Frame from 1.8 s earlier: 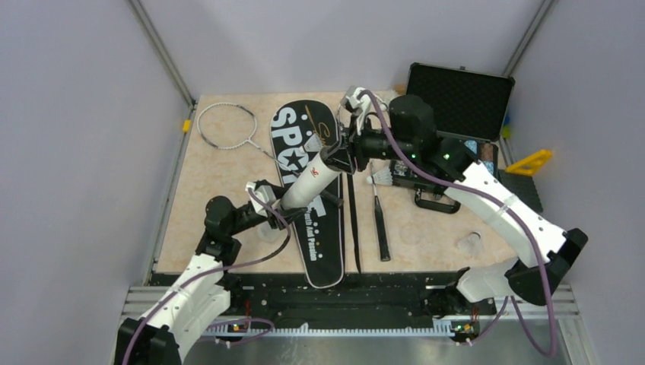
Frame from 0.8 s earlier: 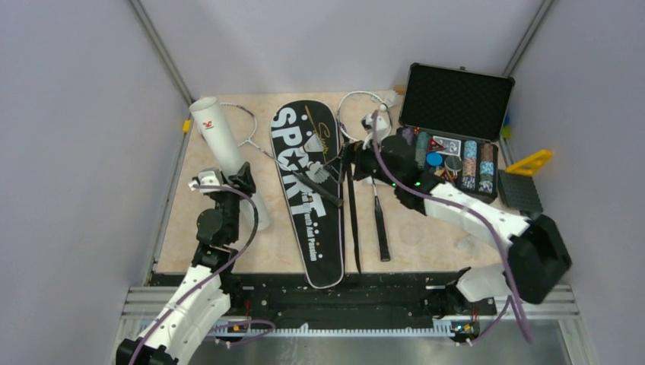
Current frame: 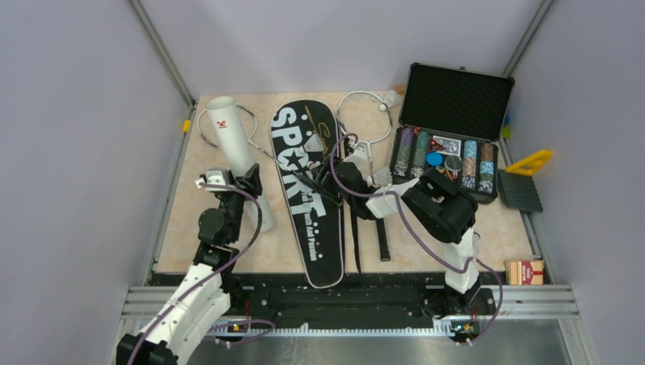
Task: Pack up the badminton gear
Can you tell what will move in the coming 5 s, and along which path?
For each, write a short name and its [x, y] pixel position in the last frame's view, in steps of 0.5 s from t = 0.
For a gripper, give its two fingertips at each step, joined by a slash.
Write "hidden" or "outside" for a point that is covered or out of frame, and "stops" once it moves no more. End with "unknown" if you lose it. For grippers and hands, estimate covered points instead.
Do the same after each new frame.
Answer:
white shuttlecock tube: [243, 164] [250, 166] [263, 169] [279, 174] [295, 180] [304, 187] [308, 193] [311, 199] [310, 201] [312, 202] [308, 193]
white shuttlecock: [319, 172] [320, 169] [322, 167] [348, 140] [366, 120] [354, 136] [353, 151] [352, 159] hidden hidden hidden
robot's left gripper: [239, 164]/[256, 163] [247, 165]/[263, 166] [260, 167]/[276, 171] [279, 172]/[293, 181] [293, 176]/[304, 188] [304, 184]/[312, 199] [309, 190]/[315, 206] [310, 195]/[316, 212] stops
robot's right gripper: [313, 169]/[326, 174] [317, 164]/[317, 164] [317, 163]/[317, 163] [348, 149]/[348, 149] [362, 124]/[362, 124] [354, 144]/[354, 144] [355, 159]/[355, 159] [348, 171]/[348, 171] [335, 183]/[335, 183] [342, 182]/[343, 169] [367, 168]/[384, 132]

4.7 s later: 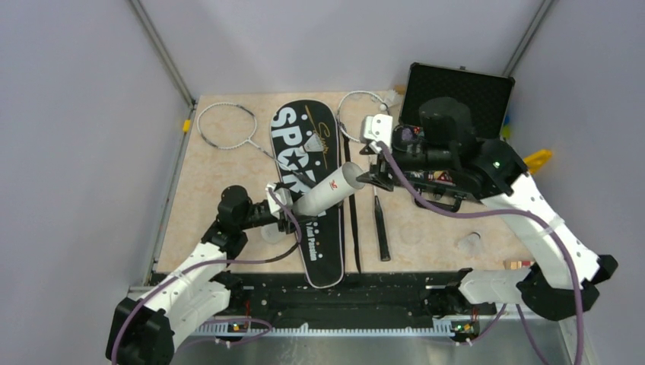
white shuttlecock tube: [313, 202] [303, 186] [299, 181] [298, 180] [298, 179] [297, 177] [297, 177] [298, 178] [305, 184] [309, 191] [310, 198]
white shuttlecock: hidden [381, 177] [381, 177] [381, 177] [381, 177] [376, 178] [373, 178] [371, 175] [367, 147] [357, 149] hidden
robot's left gripper: [312, 199]/[316, 217] [302, 183]/[312, 198] [295, 177]/[307, 189] [295, 177]/[307, 189] [295, 176]/[307, 188] [295, 175]/[307, 187] [295, 175]/[307, 187] [295, 175]/[307, 187] [301, 181]/[311, 194] [308, 187]/[315, 204] [311, 194]/[317, 212]
robot's right gripper: [356, 178]/[359, 155] [374, 148]/[406, 130] [379, 174]/[406, 174] [370, 179]/[394, 180] [369, 169]/[394, 169] [369, 174]/[381, 173] [365, 171]/[369, 171] [366, 171]/[366, 171] [379, 126]/[379, 126] [359, 164]/[359, 164] [342, 172]/[342, 172]

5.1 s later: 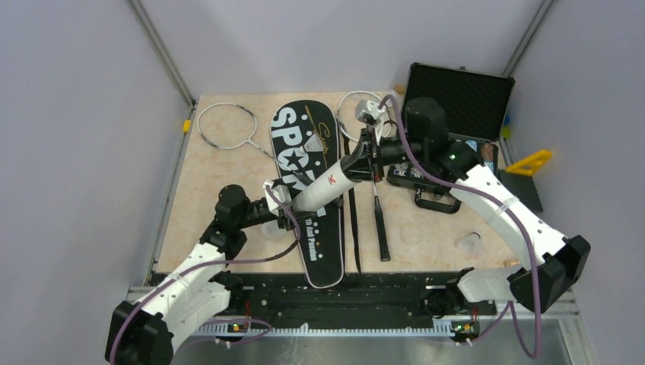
white shuttlecock tube: [310, 200] [308, 199] [307, 197] [304, 191] [283, 178] [262, 165] [263, 164] [266, 165] [296, 178] [314, 194] [319, 200]
white shuttlecock: [313, 144] [313, 144] [313, 144] [313, 144] [313, 144] [313, 144] [313, 144] [322, 147] [366, 136] [388, 158] [364, 169]
robot's left gripper: [311, 195]/[317, 212] [308, 196]/[314, 213] [309, 193]/[315, 210] [303, 184]/[312, 200] [260, 162]/[277, 165] [254, 162]/[272, 164] [257, 164]/[274, 165] [261, 164]/[278, 167] [294, 176]/[306, 187] [313, 191]/[319, 207] [316, 198]/[320, 216]
robot's right gripper: [336, 176]/[336, 176] [325, 179]/[325, 177] [339, 169]/[344, 154] [353, 160]/[371, 137] [352, 142]/[378, 135] [320, 141]/[340, 138] [310, 141]/[320, 140] [317, 147]/[317, 147] [371, 138]/[371, 138] [389, 164]/[389, 164] [363, 181]/[363, 181]

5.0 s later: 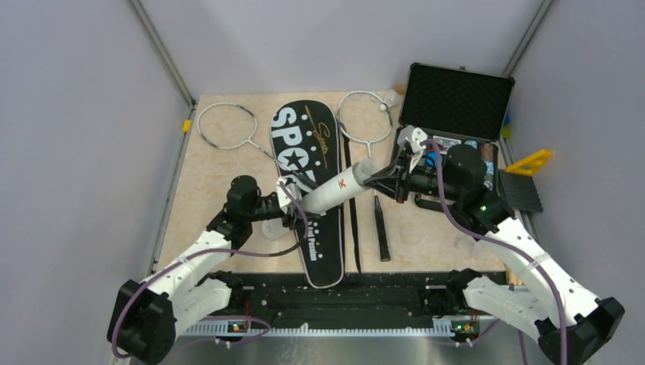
white shuttlecock tube: [319, 200] [319, 205] [317, 205] [316, 200] [310, 191] [291, 174] [277, 165] [270, 163] [267, 161] [263, 160] [259, 161]
robot's left gripper: [316, 198]/[320, 215] [318, 201]/[321, 219] [315, 201]/[319, 219] [315, 198]/[319, 215] [310, 189]/[317, 205] [283, 166]/[298, 175] [269, 163]/[286, 168] [263, 162]/[280, 165] [262, 160]/[279, 162] [258, 159]/[276, 161] [252, 159]/[270, 160]
robot's right gripper: [364, 181]/[364, 181] [352, 190]/[352, 190] [344, 188]/[345, 185] [361, 182]/[370, 169] [371, 168]/[391, 148] [368, 111]/[396, 101] [365, 104]/[390, 104] [372, 93]/[392, 104] [373, 95]/[389, 109] [373, 95]/[385, 107] [380, 101]/[383, 105]

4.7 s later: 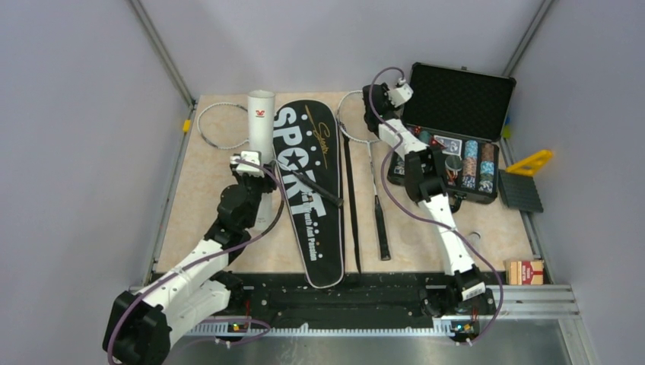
white shuttlecock tube: [261, 160] [258, 161] [266, 165] [290, 173] [305, 186] [303, 188] [303, 188] [302, 193] [307, 202] stops
white shuttlecock: hidden hidden hidden [358, 97] [335, 115] [325, 131] [328, 144] [332, 156] [344, 171] hidden hidden
robot's left gripper: [255, 159]/[273, 160] [251, 160]/[269, 161] [255, 160]/[273, 162] [289, 171]/[303, 181] [307, 182]/[317, 198] [307, 182]/[316, 198] [306, 182]/[316, 198] [307, 188]/[316, 205] [309, 196]/[316, 214] stops
robot's right gripper: [375, 97]/[383, 107] [379, 102]/[382, 105] [378, 117]/[381, 118] [356, 111]/[360, 109] [337, 138]/[339, 133] [330, 152]/[333, 141] [328, 155]/[336, 135] [341, 136]/[362, 114] [339, 168]/[354, 140] [336, 177]/[351, 151] [327, 180]/[343, 156]

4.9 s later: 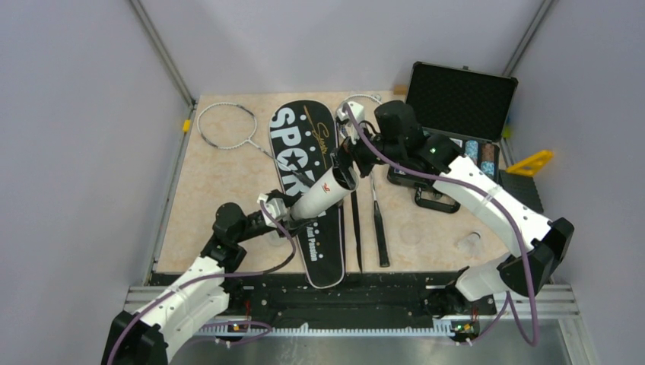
white shuttlecock tube: [309, 203] [308, 199] [299, 188] [286, 179] [277, 172] [278, 172] [280, 173] [296, 185] [311, 203] stops
clear plastic tube lid: [410, 234] [410, 234] [410, 234] [410, 234] [410, 234] [410, 232] [407, 221] [386, 174] [364, 165] [351, 166] [347, 171]
robot's left gripper: [310, 201]/[316, 218] [309, 193]/[317, 211] [288, 173]/[302, 184] [275, 169]/[290, 177] [275, 170]/[291, 178] [276, 170]/[291, 178] [277, 170]/[292, 178] [299, 184]/[310, 198] [312, 200]/[318, 218] [309, 197]/[317, 214] [309, 196]/[317, 213]
robot's right gripper: [327, 180]/[343, 157] [343, 160]/[364, 134] [385, 157]/[418, 152] [394, 208]/[421, 211] [396, 224]/[406, 226] [400, 232]/[403, 232] [402, 222]/[402, 222] [380, 176]/[380, 176] [360, 172]/[360, 172] [354, 180]/[354, 180] [350, 180]/[350, 180]

